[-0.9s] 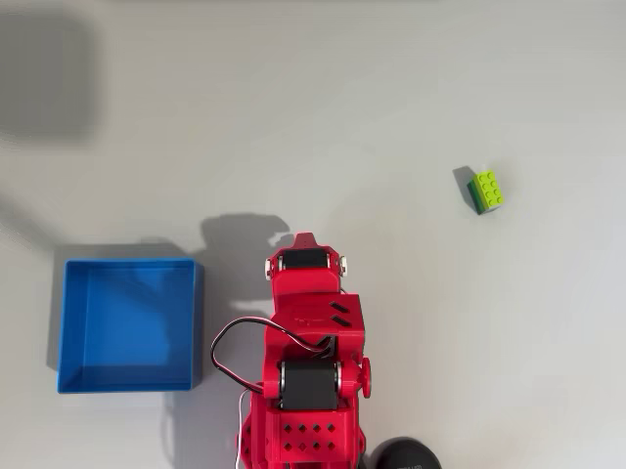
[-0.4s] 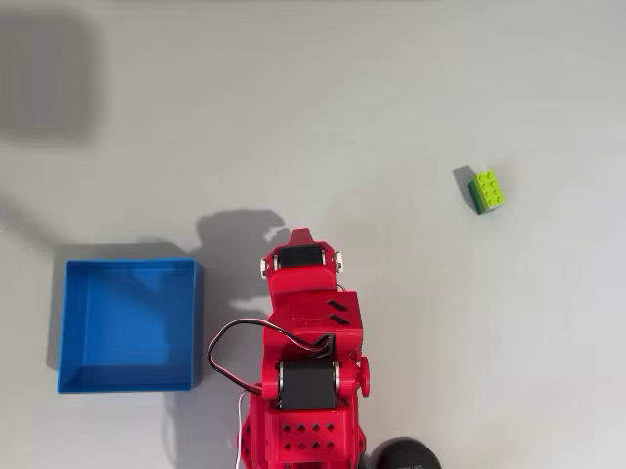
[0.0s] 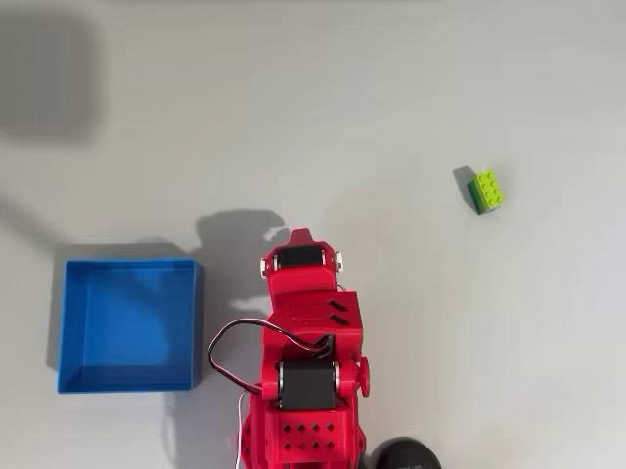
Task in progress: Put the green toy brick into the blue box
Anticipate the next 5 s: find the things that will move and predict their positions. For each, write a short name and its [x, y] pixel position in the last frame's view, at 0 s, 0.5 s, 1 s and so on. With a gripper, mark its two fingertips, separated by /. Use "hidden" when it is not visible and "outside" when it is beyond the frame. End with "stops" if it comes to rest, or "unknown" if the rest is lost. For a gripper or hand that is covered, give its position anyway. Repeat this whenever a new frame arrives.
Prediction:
red robot gripper: [300, 230]/[301, 240] [300, 230]/[301, 240] [300, 230]/[301, 240] [296, 221]/[297, 233] [347, 217]/[345, 231] [439, 209]/[425, 235] [495, 199]/[474, 231] [503, 190]/[481, 219] [497, 185]/[479, 211] [492, 183]/[478, 206] [455, 182]/[446, 202]

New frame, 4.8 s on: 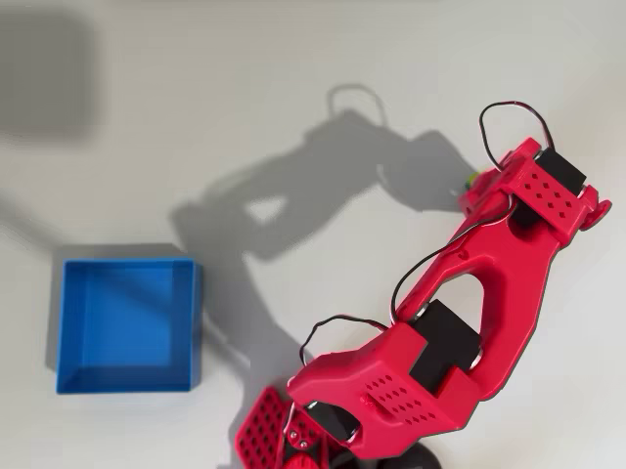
green toy brick: [481, 192] hidden hidden hidden hidden hidden hidden [141, 288] stops
red robot gripper: [488, 183]/[476, 203] [406, 180]/[400, 201] [324, 177]/[323, 198] [230, 213]/[239, 231] [127, 274]/[150, 287] [119, 280]/[155, 300] [198, 216]/[217, 235] [276, 152]/[280, 169] [296, 188]/[297, 200] [295, 242]/[296, 251] [295, 237]/[296, 247]

